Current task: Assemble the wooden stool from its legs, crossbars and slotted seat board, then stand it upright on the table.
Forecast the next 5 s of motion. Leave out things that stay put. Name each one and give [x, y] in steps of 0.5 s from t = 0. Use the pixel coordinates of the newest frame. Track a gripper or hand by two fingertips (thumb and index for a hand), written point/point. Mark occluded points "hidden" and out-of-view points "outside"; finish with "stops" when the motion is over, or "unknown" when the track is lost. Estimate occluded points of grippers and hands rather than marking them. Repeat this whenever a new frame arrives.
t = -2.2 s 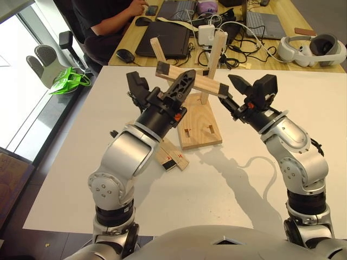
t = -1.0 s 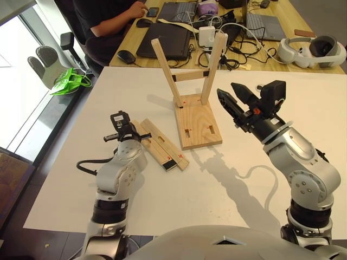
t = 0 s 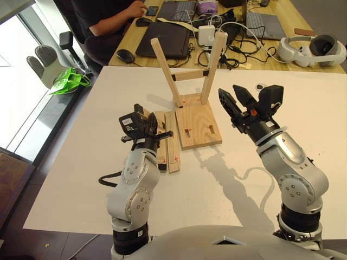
short wooden crossbar with black ends: [149, 120] [150, 123] [151, 127] [159, 127] [162, 127] [161, 132] [159, 139] stops
wooden leg with black end, marked 2: [160, 141] [160, 142] [159, 142] [163, 143] [164, 143] [157, 135] [148, 123] [148, 123] [148, 123] [148, 123] [153, 126]
left gripper: [146, 116]/[153, 112] [146, 120]/[153, 117] [146, 124]/[152, 121] [156, 127]/[163, 127] [137, 59]/[151, 58] [133, 51]/[151, 50] [140, 109]/[156, 108] [127, 102]/[143, 102] [125, 131]/[139, 133] [134, 134]/[145, 137] [142, 139]/[153, 141]
right gripper: [219, 88]/[233, 84] [219, 86]/[233, 83] [219, 84]/[233, 81] [219, 83]/[233, 80] [218, 82]/[232, 78] [218, 80]/[232, 76] stops
human hand: [144, 6]/[148, 9] [143, 6]/[148, 10] [143, 6]/[147, 10] [144, 6]/[149, 10] [148, 4]/[154, 7] [151, 3]/[158, 5] [150, 4]/[156, 6] [146, 5]/[152, 9] [145, 5]/[150, 9] [144, 4]/[150, 5] [144, 4]/[150, 5]

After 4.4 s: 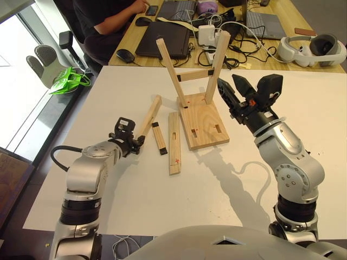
short wooden crossbar with black ends: [159, 139] [162, 139] [164, 139] [165, 140] [165, 140] [165, 140] [164, 139] [164, 139] [164, 139] [164, 138] [172, 108]
wooden leg with black end, marked 2: [147, 123] [152, 125] [157, 127] [158, 130] [149, 134] [149, 134] [149, 134] [148, 134] [147, 134] [146, 134] [143, 134]
wooden leg marked 4: [175, 143] [175, 143] [176, 143] [176, 144] [176, 144] [176, 144] [180, 143] [184, 143] [185, 143] stops
left gripper: [132, 133]/[143, 136] [141, 138]/[151, 140] [150, 143]/[159, 144] [150, 144]/[159, 144] [128, 127]/[142, 131] [149, 128]/[163, 132] [156, 131]/[169, 135] [158, 130]/[171, 133] [160, 131]/[170, 133] [162, 131]/[170, 133] [172, 99]/[181, 103]
human hand: [144, 4]/[150, 5] [144, 4]/[150, 5] [144, 3]/[150, 5] [144, 3]/[149, 5] [140, 2]/[143, 6] [133, 3]/[136, 7] [139, 3]/[144, 6] [144, 5]/[149, 8] [144, 11]/[150, 14] [145, 16]/[151, 20] [144, 17]/[150, 22]

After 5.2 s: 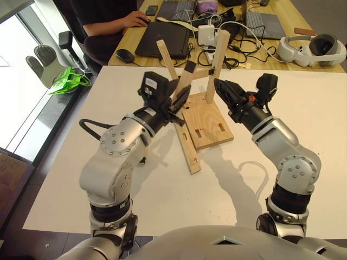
short wooden crossbar with black ends: [181, 91] [193, 96] [203, 95] [213, 95] [219, 104] [219, 123] [219, 133] [218, 133] [209, 122] [191, 102] [172, 83]
left gripper: [181, 80]/[191, 85] [194, 85]/[204, 93] [197, 83]/[209, 91] [200, 81]/[214, 89] [208, 93]/[222, 103] [215, 112]/[228, 125] [219, 120]/[229, 131] [219, 123]/[228, 130] [209, 114]/[217, 119] [187, 95]/[196, 96] [165, 76]/[174, 73]
right gripper: [214, 79]/[224, 80] [212, 64]/[223, 63] [215, 68]/[226, 65] [219, 71]/[229, 67] [220, 81]/[230, 75] [215, 103]/[222, 93] [213, 117]/[219, 104] [210, 115]/[211, 105] [200, 112]/[199, 104] [189, 123]/[191, 115] [178, 134]/[184, 125]

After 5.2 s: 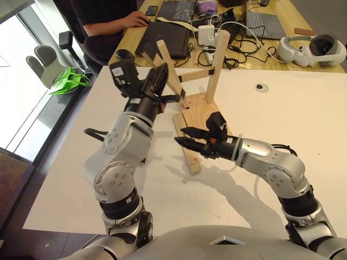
short wooden crossbar with black ends: [164, 75] [151, 92] [138, 109] [134, 115] [136, 117] [135, 116] [133, 115] [134, 117] [139, 119] [155, 117] [161, 115]
wooden leg with black end, marked 2: [143, 134] [143, 134] [143, 134] [143, 134] [143, 134] [143, 135] [141, 135] [141, 136] [144, 136] [161, 134] [165, 133]
left gripper: [157, 68]/[165, 63] [145, 87]/[152, 83] [133, 105]/[140, 102] [129, 111]/[135, 109] [132, 113]/[138, 110] [131, 113]/[137, 110] [128, 112]/[134, 109] [130, 115]/[136, 112] [135, 117]/[141, 114] [150, 115]/[156, 112] [155, 108]/[163, 107]
right gripper: [174, 138]/[181, 129] [181, 128]/[188, 121] [187, 119]/[195, 112] [190, 113]/[198, 106] [189, 109]/[197, 103] [208, 90]/[218, 87] [234, 67]/[246, 69] stops

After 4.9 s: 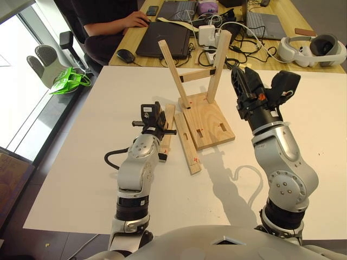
short wooden crossbar with black ends: [162, 115] [160, 116] [160, 116] [160, 116] [160, 116] hidden hidden hidden [157, 116] [165, 115] [188, 125]
left gripper: [158, 112]/[164, 110] [146, 93]/[162, 92] [131, 68]/[148, 66] [115, 43]/[134, 41] [117, 39]/[135, 37] [144, 66]/[158, 65] [153, 82]/[165, 81] [134, 80]/[148, 78] [116, 78]/[131, 75] [126, 113]/[139, 112] [166, 99]/[182, 99]
right gripper: [234, 66]/[246, 67] [232, 66]/[244, 67] [229, 63]/[241, 65] [227, 61]/[239, 62] [226, 59]/[238, 61] [226, 59]/[238, 60] [226, 58]/[238, 60] [227, 57]/[239, 58] [228, 55]/[240, 57] [230, 53]/[242, 55] [230, 51]/[242, 53]

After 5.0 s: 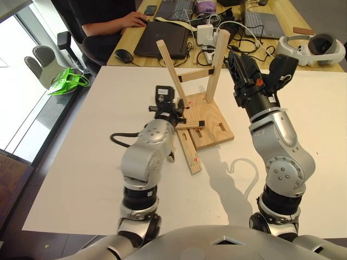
short wooden crossbar with black ends: [188, 125] [188, 125] [187, 126] [182, 127] [159, 112] [78, 22] [187, 14] [222, 25] [221, 45] [228, 53] [235, 61]
wooden leg with black end, marked 2: [169, 131] [169, 131] [167, 130] [163, 130] [139, 114] [55, 48] [157, 43] [178, 46] [183, 50] [187, 52] [191, 53]
left gripper: [166, 99]/[182, 99] [157, 108]/[168, 111] [161, 106]/[172, 110] [162, 111]/[170, 114] [137, 93]/[146, 95] [25, 16]/[40, 16] [127, 0]/[144, 0] [160, 0]/[177, 0] [158, 12]/[173, 6] [166, 24]/[181, 19] [174, 36]/[189, 31]
right gripper: [230, 51]/[242, 53] [236, 47]/[247, 51] [236, 47]/[247, 51] [236, 47]/[247, 51] [236, 51]/[247, 54] [235, 69]/[247, 69] [178, 114]/[187, 105] [173, 112]/[182, 103] [208, 90]/[219, 86] [205, 95]/[215, 90] [203, 99]/[212, 94]
human hand: [143, 18]/[149, 22] [144, 17]/[150, 22] [144, 17]/[150, 21] [145, 17]/[151, 21] [144, 17]/[150, 21] [146, 16]/[152, 21] outside outside [147, 6]/[152, 12] [146, 5]/[151, 9] [145, 3]/[151, 6]

